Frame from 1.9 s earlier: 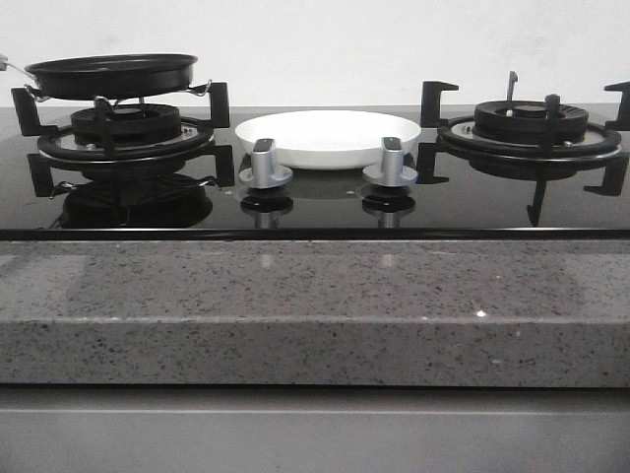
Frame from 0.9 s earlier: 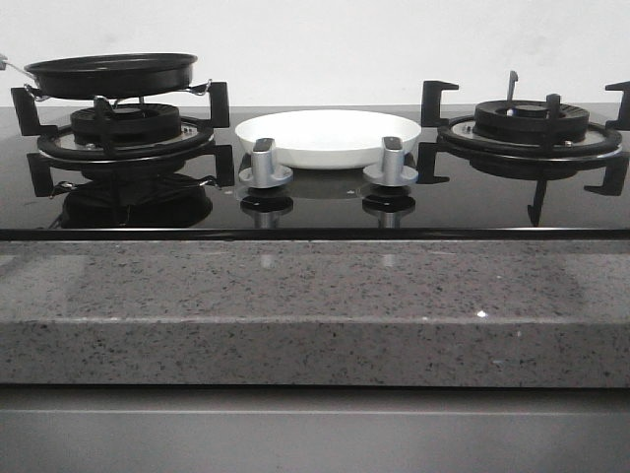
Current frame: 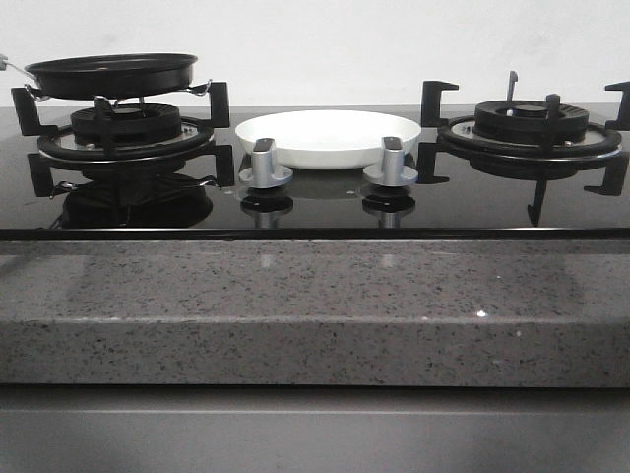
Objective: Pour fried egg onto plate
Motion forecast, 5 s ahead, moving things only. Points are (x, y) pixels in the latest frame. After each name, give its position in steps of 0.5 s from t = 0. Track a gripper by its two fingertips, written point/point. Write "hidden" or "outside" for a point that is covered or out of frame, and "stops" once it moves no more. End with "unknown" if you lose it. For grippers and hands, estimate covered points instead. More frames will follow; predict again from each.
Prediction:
white plate: (328, 139) (328, 139) (328, 139) (328, 139) (328, 139) (328, 139) (327, 139) (325, 140) (329, 69) (377, 51) (420, 87)
robot's right gripper: outside outside outside (501, 45)/(570, 59) (418, 55)/(476, 72) (409, 79)/(444, 93) (399, 121)/(430, 132) (410, 134)/(414, 135) (412, 83)/(414, 84) (481, 16)/(484, 17) (555, 68)/(558, 70)

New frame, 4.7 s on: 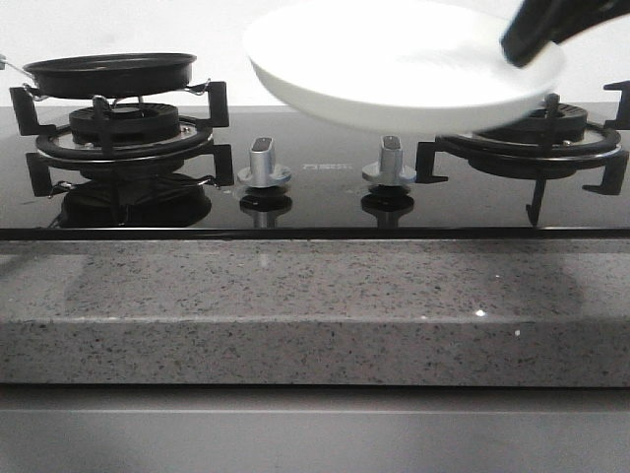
white plate: (404, 65) (429, 100) stops
robot's right gripper: (522, 39)/(525, 41) (555, 69)/(558, 71) stops

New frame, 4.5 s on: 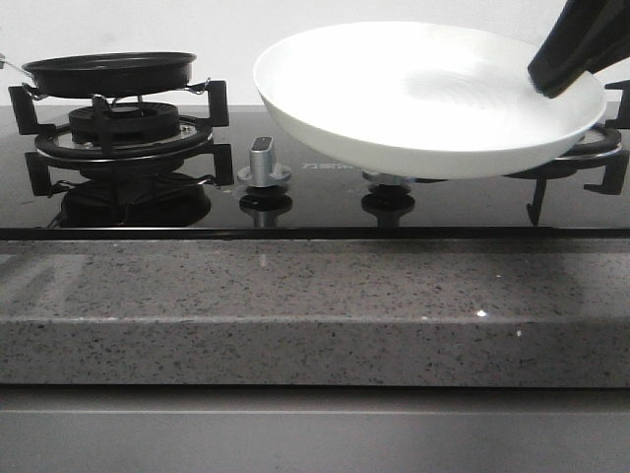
white plate: (429, 100) (429, 100) (429, 100) (429, 100) (429, 100) (429, 100) (429, 100) (429, 100) (430, 106) (431, 112) (431, 112)
black frying pan: (110, 76) (110, 76) (110, 76) (113, 69) (120, 53) hidden hidden (342, 0) (334, 0) hidden hidden
fried egg: hidden hidden hidden hidden (118, 52) hidden hidden (330, 1) (342, 68) (348, 111) (348, 111)

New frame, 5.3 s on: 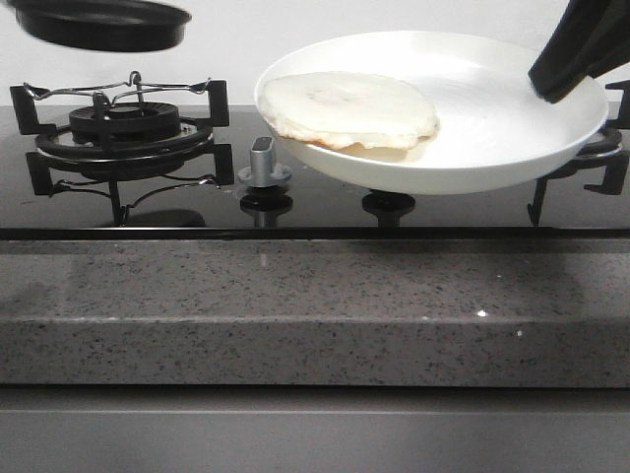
white plate: (431, 112) (431, 112) (431, 112) (431, 112) (431, 112) (431, 112) (431, 112) (431, 112) (429, 108) (383, 27) (330, 30)
black frying pan: (99, 23) (109, 74) stops
fried egg: (348, 111) (348, 111) (348, 111) (348, 111) (348, 111) (348, 111) (348, 111) (348, 111) (346, 107) (314, 19) (274, 16)
robot's right gripper: (555, 73)/(558, 74) (555, 73)/(558, 74) (555, 73)/(558, 74) (555, 73)/(558, 74) (555, 73)/(558, 74) (555, 73)/(558, 74) (555, 73)/(558, 74) (555, 73)/(558, 74) (555, 73)/(558, 74) (520, 3)/(523, 5) (428, 22)/(430, 24)

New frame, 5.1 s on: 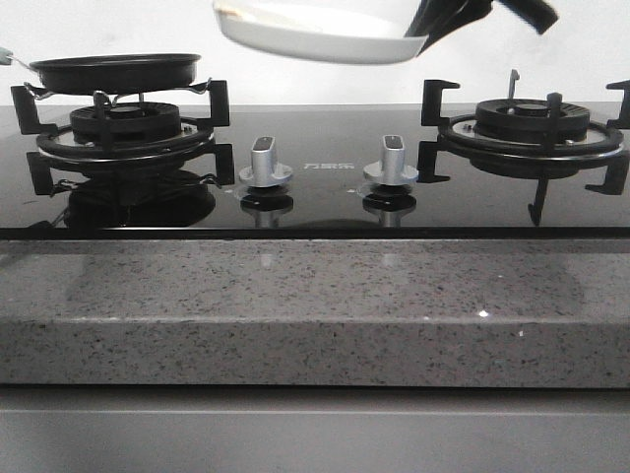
white plate: (321, 33) (322, 113) (321, 135) (321, 144) stops
fried egg: (268, 20) (273, 106) (274, 130) (275, 139) stops
robot's right gripper: (421, 37)/(424, 39) (413, 113)/(415, 114) (407, 126)/(423, 134) outside outside outside outside outside stops

